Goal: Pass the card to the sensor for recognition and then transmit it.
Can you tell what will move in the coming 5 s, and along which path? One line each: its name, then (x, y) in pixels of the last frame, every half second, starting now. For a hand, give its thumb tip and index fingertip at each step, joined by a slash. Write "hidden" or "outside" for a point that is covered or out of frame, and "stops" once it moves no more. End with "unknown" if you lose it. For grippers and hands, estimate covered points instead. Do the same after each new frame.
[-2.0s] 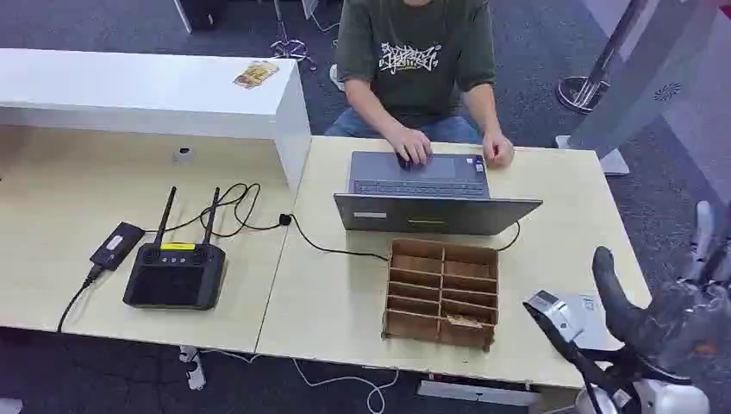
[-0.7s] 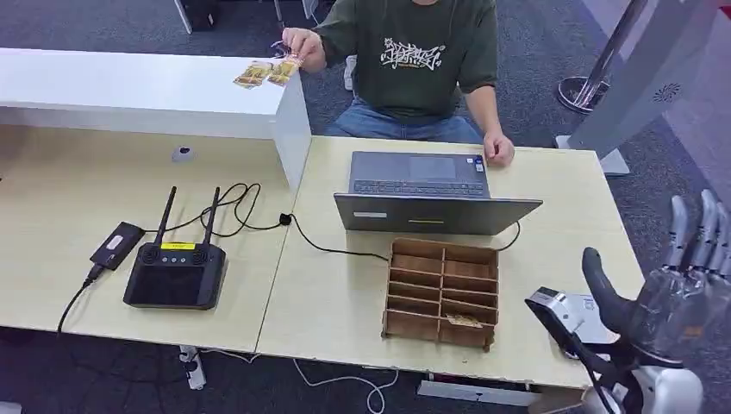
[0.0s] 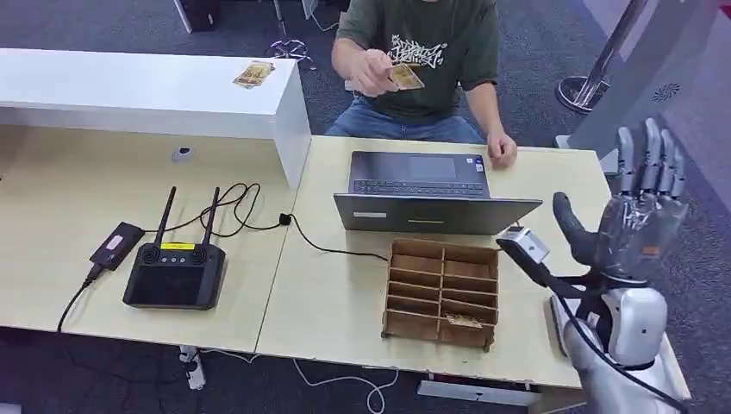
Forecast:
yellow printed card: (404, 77) (491, 118) (510, 138) (508, 139) (520, 134) (520, 128) (521, 136) (547, 152) (558, 195) (568, 238) (580, 276)
robot hand: (560, 196)/(624, 129) (532, 154)/(569, 74) (504, 148)/(531, 63) (506, 151)/(528, 71) (522, 143)/(538, 87) (528, 135)/(537, 120) (530, 134)/(546, 118) (555, 148)/(573, 134) (566, 193)/(582, 180) (576, 239)/(590, 225) (588, 276)/(601, 263)
human hand on the left: (394, 86)/(392, 67) (464, 115)/(470, 108) (483, 132)/(491, 128) (481, 133)/(488, 128) (493, 131)/(500, 127) (480, 134)/(483, 130) (351, 155)/(344, 162) (332, 164)/(322, 173) stops

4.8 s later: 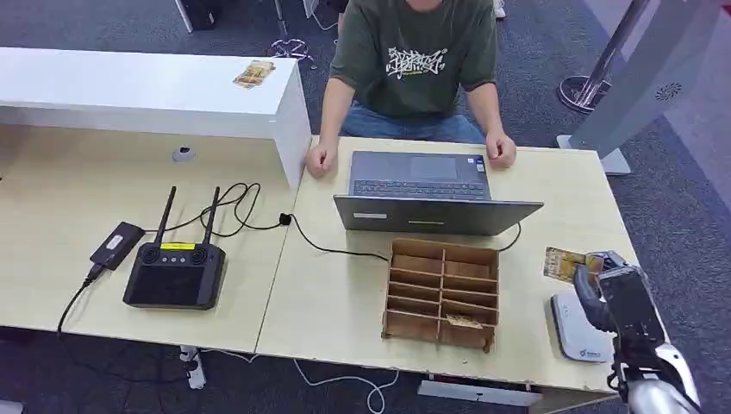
yellow printed card: (573, 268) (594, 291) (596, 304) (595, 304) (597, 309) (603, 321) (600, 322) (593, 321) (587, 321) (583, 311) (580, 295)
robot hand: (580, 268)/(595, 254) (602, 292)/(613, 281) (602, 306)/(616, 294) (600, 304)/(614, 294) (602, 308)/(615, 299) (609, 321)/(622, 311) (606, 322)/(619, 311) (599, 321)/(612, 309) (594, 319)/(607, 308) (590, 309)/(604, 297) (587, 293)/(603, 281)

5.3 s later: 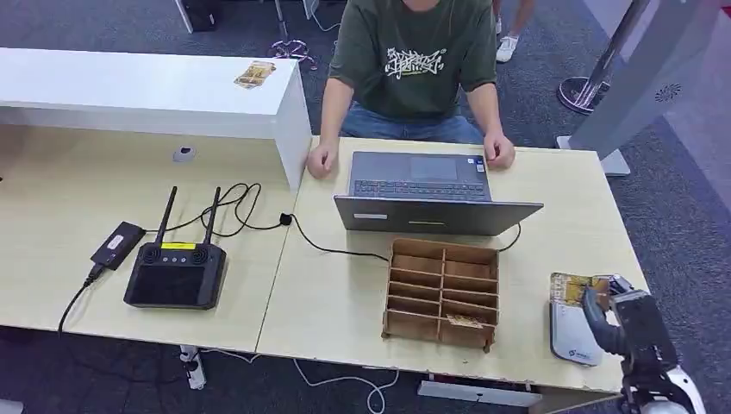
yellow printed card: (580, 291) (619, 287) (643, 298) (668, 309) (669, 295) (645, 255) (599, 204) (544, 149) (499, 103) (491, 91) (484, 91)
robot hand: (588, 289)/(605, 277) (624, 289)/(642, 279) (646, 299)/(665, 293) (668, 309)/(688, 307) (670, 301)/(689, 302) (644, 262)/(664, 260) (599, 207)/(617, 202) (544, 151)/(560, 141) (499, 103)/(512, 88) (491, 91)/(503, 73) (481, 102)/(495, 58)
human hand on the left: (333, 164)/(324, 173) (333, 164)/(324, 173) (348, 156)/(340, 165) (363, 148)/(356, 157) (471, 128)/(475, 136) (456, 136)/(453, 143) (421, 145)/(413, 151) (387, 151)/(380, 159) (359, 157)/(354, 165) stops
human hand on the right: (488, 154)/(496, 161) (488, 154)/(496, 161) (488, 155)/(495, 162) (488, 155)/(495, 162) (479, 151)/(488, 159) (494, 153)/(503, 159) (496, 148)/(508, 148) (486, 136)/(499, 131) (476, 125)/(491, 114) (468, 118)/(485, 99) (465, 113)/(489, 99)

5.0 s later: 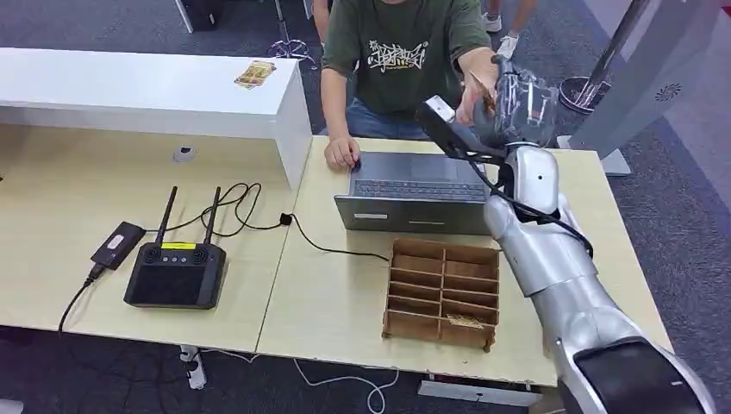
yellow printed card: (484, 91) (380, 90) (276, 88) stops
robot hand: (481, 102)/(495, 58) (498, 114)/(532, 53) (515, 126)/(569, 47) (591, 193)/(687, 133) (630, 234)/(726, 195) (652, 259)/(729, 238) (648, 284)/(728, 263) (629, 311)/(726, 282) (582, 331)/(674, 285) (559, 346)/(635, 295) (557, 358)/(628, 307)
human hand on the left: (359, 157)/(353, 165) (359, 157)/(353, 165) (359, 157)/(353, 165) (353, 168)/(346, 176) (353, 181)/(344, 188) (356, 182)/(346, 191) (358, 179)/(346, 189) (359, 178)/(346, 189) (412, 152)/(405, 173) (437, 150)/(436, 172) (435, 148)/(432, 169)
human hand on the right: (465, 113)/(489, 99) (376, 95)/(388, 95) (287, 78)/(287, 90) (445, 143)/(449, 154) (492, 185)/(501, 193) (492, 190)/(501, 201) stops

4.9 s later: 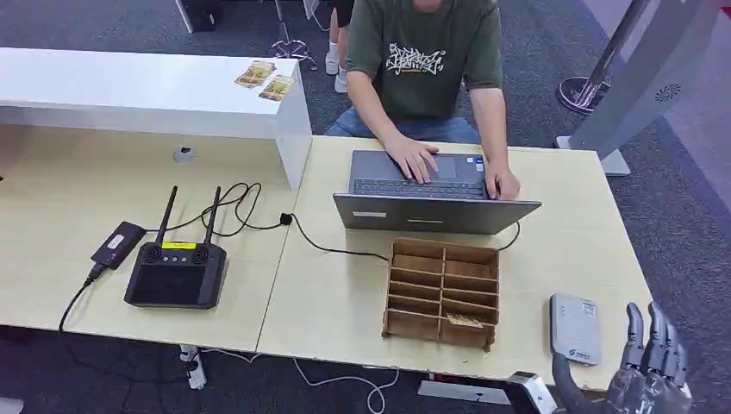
robot hand: (559, 356)/(632, 305) (553, 369)/(616, 313) (547, 376)/(607, 318) (538, 395)/(588, 328) (518, 397)/(560, 328) (490, 388)/(527, 321) (467, 379)/(498, 313) (469, 370)/(487, 308) (477, 371)/(488, 310) (475, 367)/(484, 307) (463, 347)/(471, 289)
human hand on the left: (437, 150)/(436, 172) (424, 143)/(417, 161) (361, 167)/(350, 174) (356, 166)/(344, 174) (354, 165)/(343, 173) stops

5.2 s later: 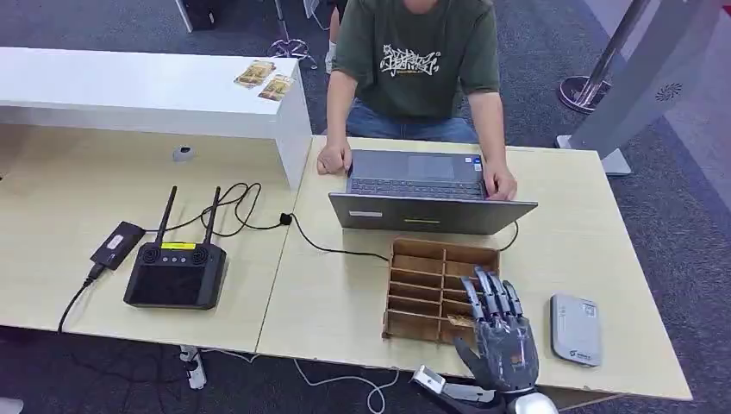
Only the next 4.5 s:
robot hand: (458, 340)/(466, 281) (463, 351)/(473, 291) (458, 358)/(471, 297) (453, 362)/(468, 300) (463, 350)/(480, 286) (472, 345)/(487, 282) (475, 349)/(486, 287) (477, 351)/(485, 287) (467, 350)/(475, 289) (466, 350)/(474, 289)

